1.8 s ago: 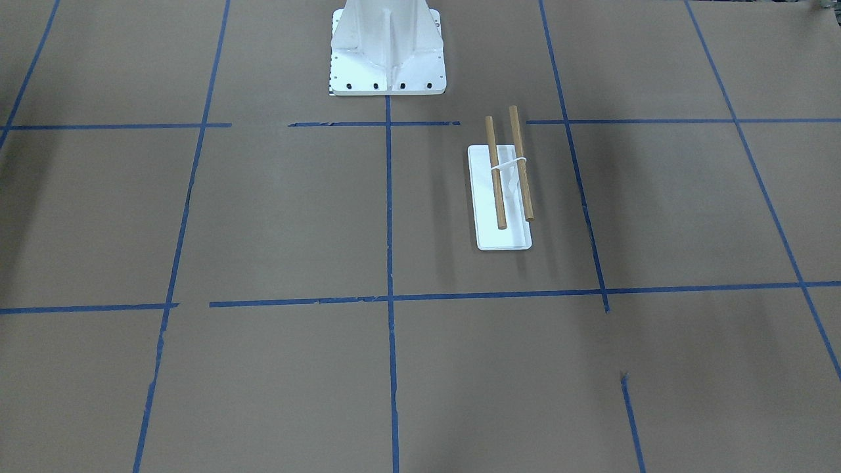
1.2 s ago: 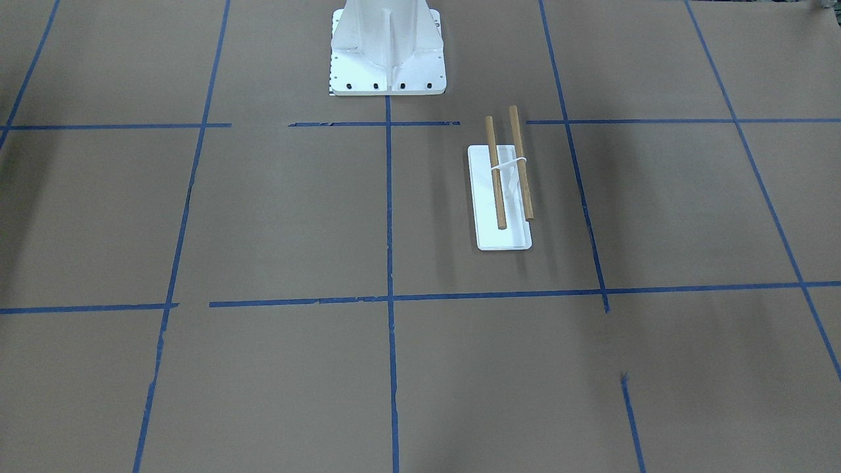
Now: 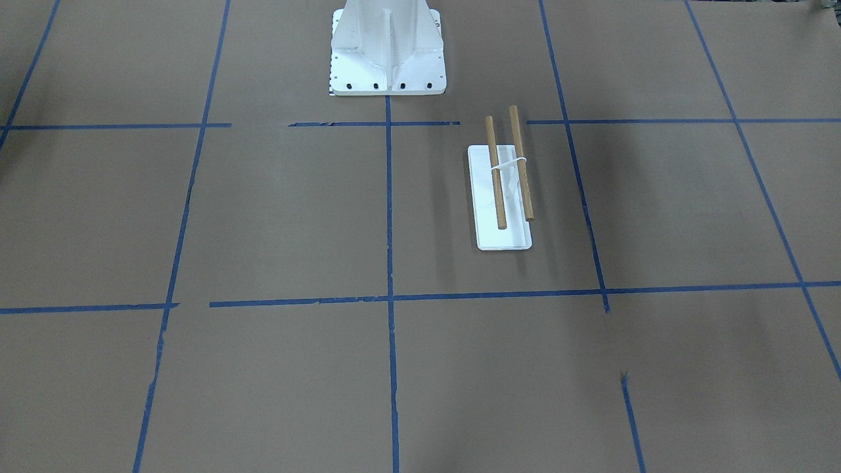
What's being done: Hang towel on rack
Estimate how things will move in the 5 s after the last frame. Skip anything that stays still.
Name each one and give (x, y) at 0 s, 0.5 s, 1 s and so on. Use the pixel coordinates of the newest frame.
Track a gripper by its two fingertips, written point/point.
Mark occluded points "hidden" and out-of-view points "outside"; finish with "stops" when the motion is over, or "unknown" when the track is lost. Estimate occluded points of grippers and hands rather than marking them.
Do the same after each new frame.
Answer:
purple towel: hidden hidden hidden hidden hidden hidden hidden hidden (4, 273) (94, 245) (226, 203)
robot's left gripper: outside outside outside outside outside outside outside outside outside outside/(792, 226) (667, 228)/(631, 217)
robot's right gripper: outside outside outside outside outside outside outside outside outside (58, 228)/(55, 229) (265, 174)/(262, 176)

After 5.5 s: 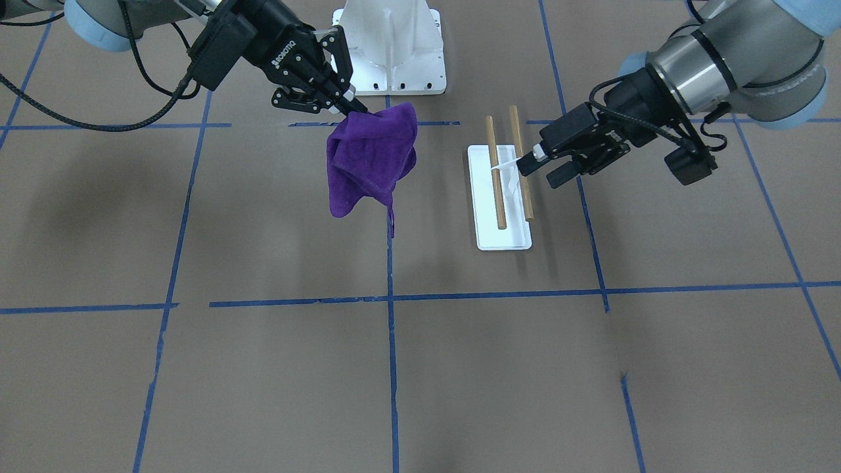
purple towel: (371, 156) (380, 145) (390, 133) (397, 123) (395, 122) (393, 121) (434, 170) (447, 190) (434, 181) (421, 172) (430, 160)
robot's left gripper: (541, 183)/(513, 171) (463, 159)/(434, 145) (427, 143)/(399, 129) (408, 138)/(398, 133) (409, 136)/(401, 132) (406, 134)/(406, 134) (414, 139)/(414, 138) (412, 136)/(411, 136) (405, 114)/(405, 114) (414, 99)/(413, 98) (417, 98)/(416, 98)
robot's right gripper: (366, 115)/(364, 117) (392, 88)/(389, 91) (399, 82)/(397, 84) (399, 80)/(397, 83) (394, 77)/(392, 80) (394, 77)/(392, 79) (397, 66)/(382, 86) (339, 41)/(304, 87) (201, 114)/(160, 146) (85, 174)/(30, 194) (3, 185)/outside

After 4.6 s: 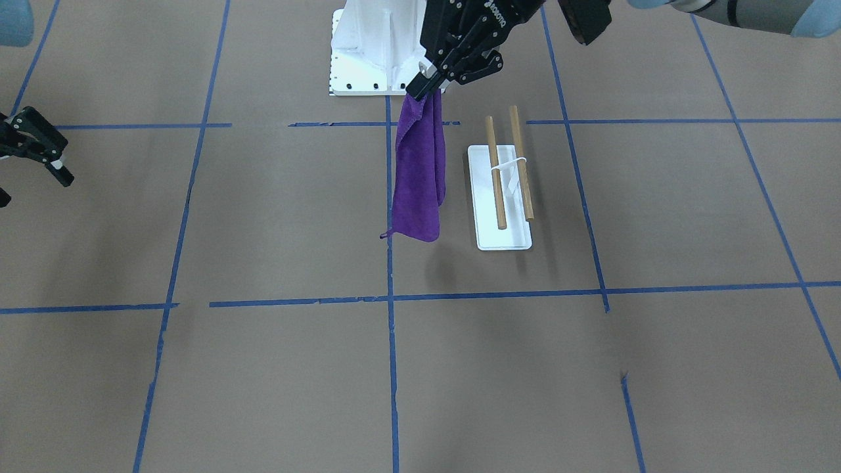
purple towel: (419, 171) (432, 158) (458, 155) (492, 158) (520, 163) (498, 184) stops
robot's left gripper: (412, 99)/(412, 99) (421, 96)/(420, 95) (464, 94)/(463, 94) (546, 120)/(545, 120) (617, 151)/(616, 151) (637, 178)/(618, 182) (690, 180)/(636, 189) (786, 204)/(723, 206) outside/(834, 201) outside outside
robot's right gripper: (72, 179)/(15, 197) outside outside outside outside outside outside outside outside outside outside

